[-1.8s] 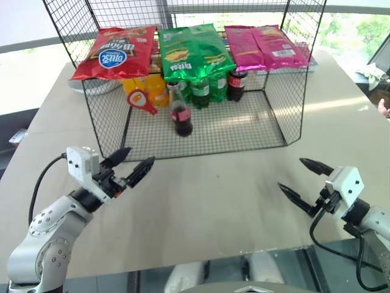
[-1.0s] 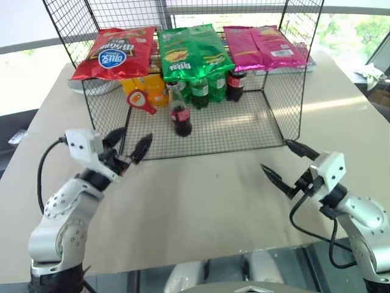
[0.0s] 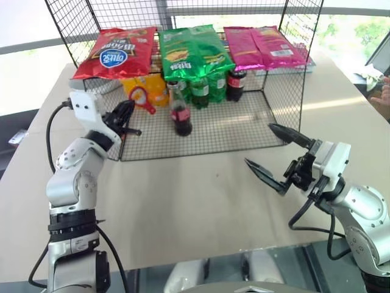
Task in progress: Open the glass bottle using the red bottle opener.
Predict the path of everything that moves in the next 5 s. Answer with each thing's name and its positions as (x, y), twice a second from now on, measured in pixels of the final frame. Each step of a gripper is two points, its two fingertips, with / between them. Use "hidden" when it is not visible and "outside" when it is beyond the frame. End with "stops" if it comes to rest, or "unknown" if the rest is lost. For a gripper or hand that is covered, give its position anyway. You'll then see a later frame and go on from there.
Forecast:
red bottle opener: (141, 100) (142, 100) (144, 101) (144, 96) (148, 102) (168, 119) (195, 135) (200, 137) (202, 140) (209, 141) (218, 136)
glass cola bottle: (180, 114) (179, 113) (178, 113) (177, 113) (175, 113) (174, 113) stops
red metal bottle cap: (172, 83) (171, 83) (170, 83) (169, 83) (167, 83) (165, 83) (163, 84) stops
left gripper: (130, 100)/(135, 100) (131, 102)/(135, 102) (133, 103)/(135, 105) (133, 97)/(135, 99) (134, 102)/(136, 103) (153, 119)/(156, 121) (179, 134)/(182, 136) (185, 135)/(187, 136) (186, 139)/(189, 143) (177, 131)/(184, 141) (172, 119)/(185, 126)
right gripper: (244, 158)/(268, 125) (241, 158)/(264, 126) (238, 158)/(259, 128) (235, 159)/(256, 130) (234, 160)/(254, 131) (217, 159)/(233, 135) (194, 160)/(206, 141) (192, 162)/(206, 144) (193, 158)/(205, 149) (200, 156)/(210, 151) (209, 150)/(217, 146)

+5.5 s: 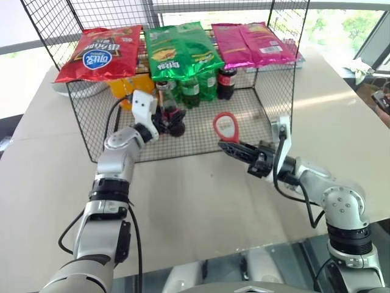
red bottle opener: (228, 131) (230, 135) (231, 135) (223, 130) (214, 129) (211, 127) (204, 134) (210, 132) (202, 134) (194, 137) (195, 135)
glass cola bottle: (171, 113) (182, 140) (188, 154) (188, 155) (190, 157) stops
red metal bottle cap: (161, 84) (169, 110) (180, 129) (179, 128) (183, 134) (181, 132) (180, 133) (181, 133) (181, 134) (183, 134) (185, 135)
left gripper: (166, 106)/(186, 110) (175, 133)/(198, 144) (181, 139)/(204, 157) (182, 140)/(202, 155) (184, 137)/(205, 157) (183, 139)/(204, 155) (182, 141)/(204, 155) (182, 142)/(204, 156) stops
right gripper: (218, 143)/(224, 141) (221, 147)/(227, 145) (222, 146)/(228, 143) (215, 137)/(223, 132) (210, 135)/(217, 127) (207, 130)/(214, 125) (204, 136)/(206, 128) (210, 134)/(212, 126) (202, 136)/(204, 126) (196, 140)/(196, 127) (197, 134)/(196, 124)

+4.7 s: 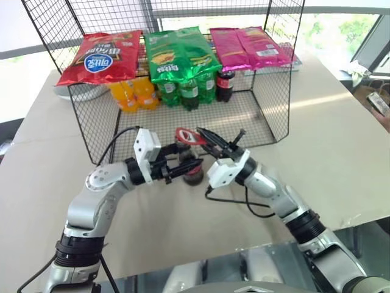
red bottle opener: (194, 137) (195, 134) (196, 131) (207, 117) (212, 142) (208, 137) (203, 127) (227, 142) (250, 166) (250, 168) (255, 168)
glass cola bottle: (190, 159) (191, 160) (191, 160) (192, 160) (191, 160) (191, 160) (191, 161) (192, 161) (193, 162) (193, 162) (199, 160)
red metal bottle cap: (185, 135) (186, 135) (187, 135) (186, 135) (184, 135) (181, 151) (178, 190) (183, 194) (180, 200) (180, 202) (186, 199)
left gripper: (183, 143)/(204, 159) (185, 143)/(206, 159) (186, 143)/(207, 159) (186, 143)/(206, 158) (185, 143)/(205, 158) (184, 144)/(205, 159) (185, 144)/(206, 160) (185, 144)/(206, 161) (185, 144)/(206, 163) (182, 144)/(203, 170) (124, 164)/(147, 176)
right gripper: (196, 140)/(196, 128) (197, 131)/(196, 121) (198, 123)/(195, 115) (211, 119)/(210, 109) (216, 143)/(214, 133) (211, 136)/(210, 127) (208, 128)/(207, 118) (222, 151)/(230, 139) (235, 181)/(253, 166) (243, 166)/(261, 155) (270, 201)/(286, 176)

